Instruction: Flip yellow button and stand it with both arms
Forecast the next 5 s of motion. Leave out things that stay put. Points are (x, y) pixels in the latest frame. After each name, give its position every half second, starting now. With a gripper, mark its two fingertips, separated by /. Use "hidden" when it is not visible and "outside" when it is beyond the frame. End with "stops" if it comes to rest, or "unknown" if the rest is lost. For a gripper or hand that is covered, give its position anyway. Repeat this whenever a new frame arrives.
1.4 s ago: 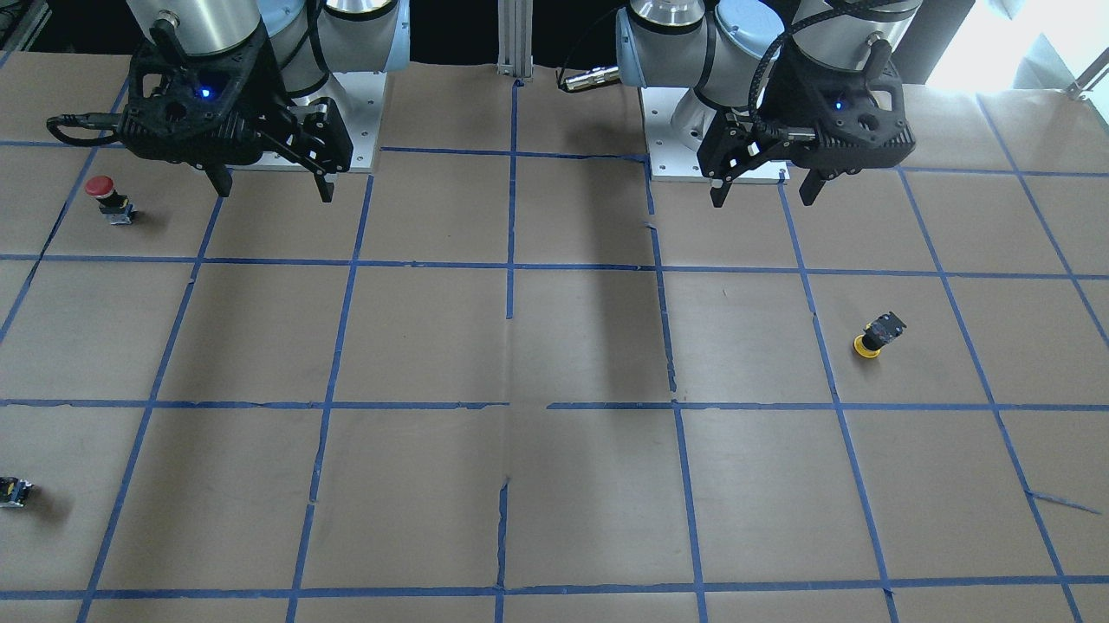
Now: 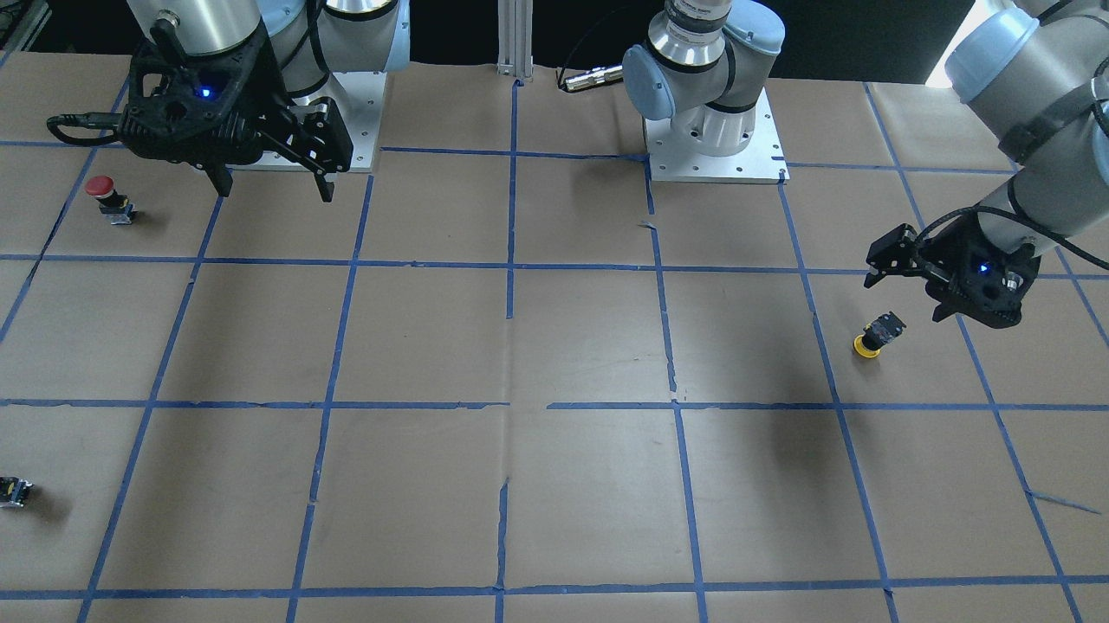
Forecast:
yellow push button: (879, 336) (879, 336) (879, 336) (868, 332) (854, 326) (840, 319) (746, 266) (640, 206) (569, 185) (551, 174) (546, 166)
robot's left gripper: (933, 313)/(870, 283) (937, 336)/(883, 298) (914, 340)/(868, 300) (906, 346)/(869, 309) (895, 343)/(874, 320) (864, 330)/(846, 309) (768, 276)/(754, 253) (647, 212)/(640, 183) (576, 195)/(574, 163) (559, 185)/(559, 154) (552, 181)/(553, 149)
robot's right gripper: (323, 199)/(230, 195) (323, 199)/(230, 195) (323, 199)/(230, 196) (324, 199)/(230, 195) (324, 199)/(231, 196) (326, 199)/(233, 195) (327, 199)/(234, 196) (328, 200)/(235, 196) (328, 200)/(236, 196) (337, 203)/(253, 198) (391, 175)/(333, 168)

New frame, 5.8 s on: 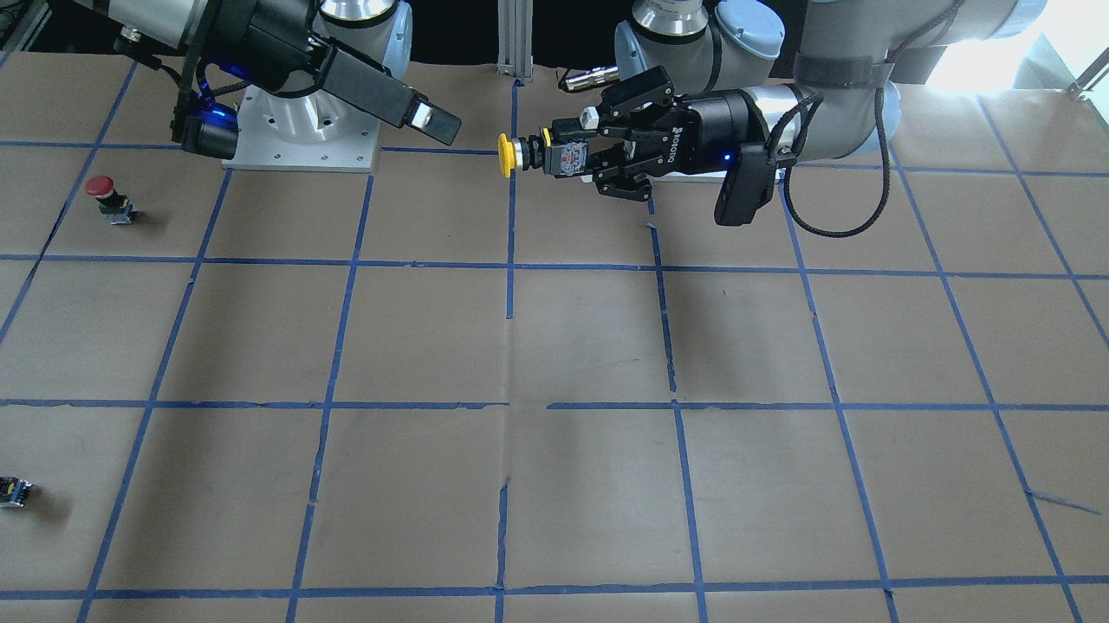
yellow push button: (542, 156) (542, 156) (542, 156) (542, 154) (542, 153) (542, 152) (542, 152) (542, 152) (542, 151) (542, 151) (512, 157)
robot's left gripper: (550, 169)/(552, 136) (550, 168)/(552, 136) (549, 167)/(551, 135) (548, 165)/(549, 133) (548, 164)/(549, 132) (548, 163)/(549, 131) (548, 163)/(549, 131) (548, 164)/(549, 132) (548, 163)/(549, 131) (548, 161)/(549, 128) (559, 177)/(563, 104)
robot's right gripper: (451, 134)/(421, 111) (464, 128)/(433, 103) (491, 134)/(453, 114) (501, 144)/(464, 126) (506, 154)/(469, 135) (507, 155)/(473, 138) (515, 153)/(480, 137) (521, 152)/(485, 137) (521, 150)/(498, 140) stops

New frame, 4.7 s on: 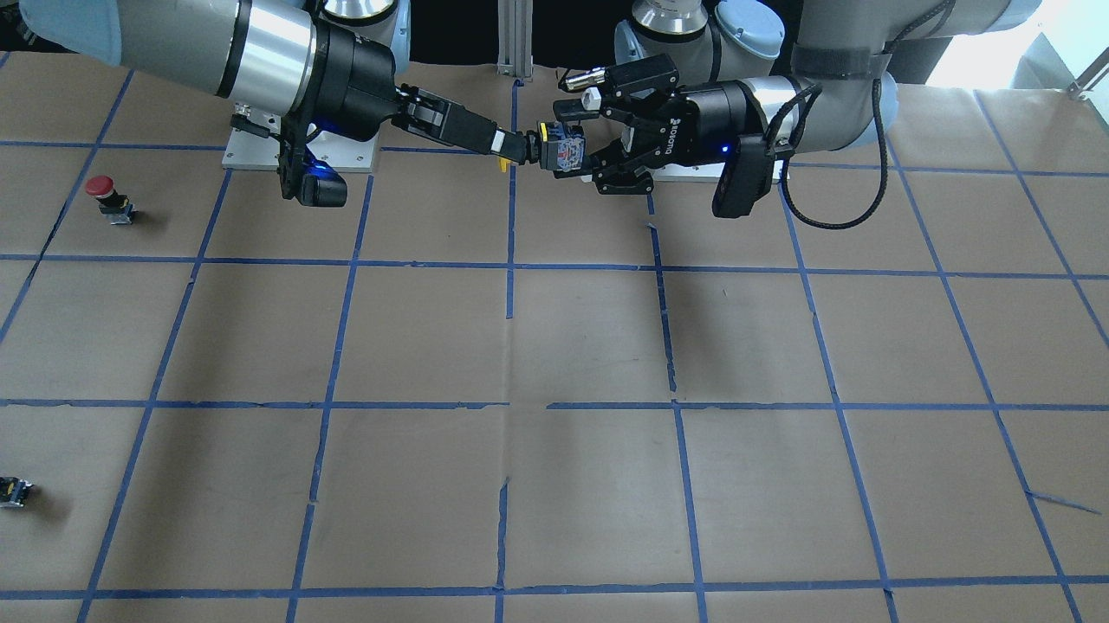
yellow push button: (542, 151) (482, 163) (422, 176) (332, 185) (200, 189) (127, 217) (56, 246) (34, 276) (49, 300) (56, 309) (59, 311)
robot's left gripper: (550, 168)/(553, 119) (565, 173)/(569, 100) (604, 170)/(599, 104) (645, 203)/(627, 148) (698, 246)/(659, 208) (748, 258)/(688, 239) (765, 236)/(687, 225) (779, 234)/(697, 225) (816, 240)/(730, 237) stops
robot's right gripper: (519, 149)/(501, 142) (507, 159)/(489, 151) (440, 175)/(421, 169) (325, 184)/(296, 184) (191, 189)/(158, 188) (81, 213)/(57, 200) (14, 247)/(3, 223) (12, 284)/(7, 258) (29, 310)/(26, 285) (40, 315)/(36, 291) (44, 322)/(40, 298)

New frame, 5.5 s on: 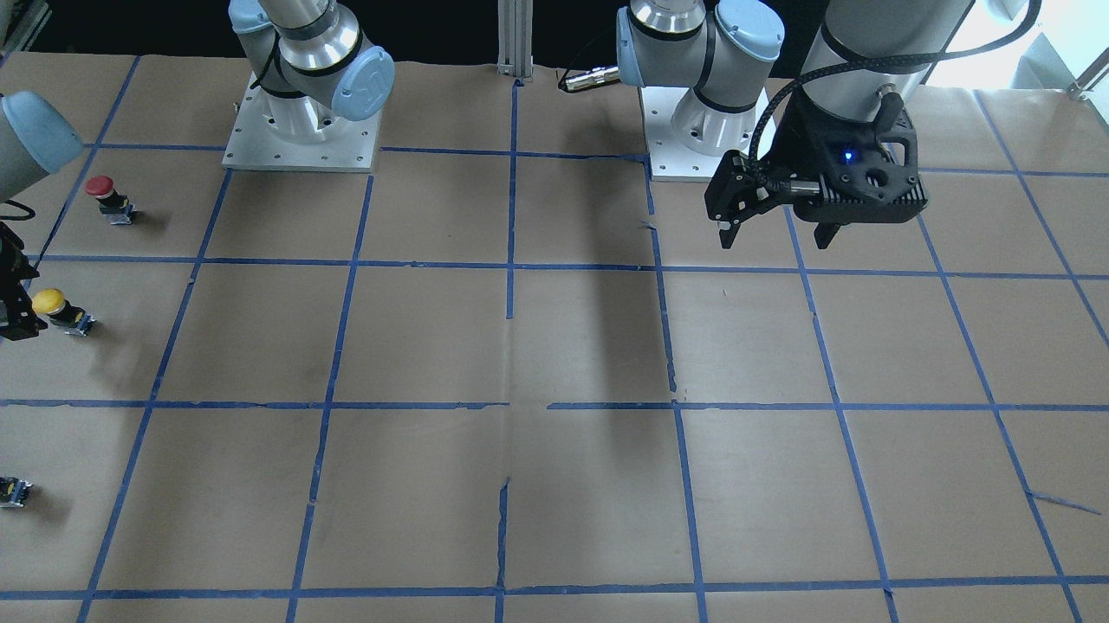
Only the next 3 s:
robot's right gripper: (40, 331)/(33, 286) (22, 297)/(10, 236) (23, 246)/(1, 184) (116, 212)/(57, 175) (157, 190)/(87, 165) (237, 184)/(157, 171) (306, 181)/(218, 176)

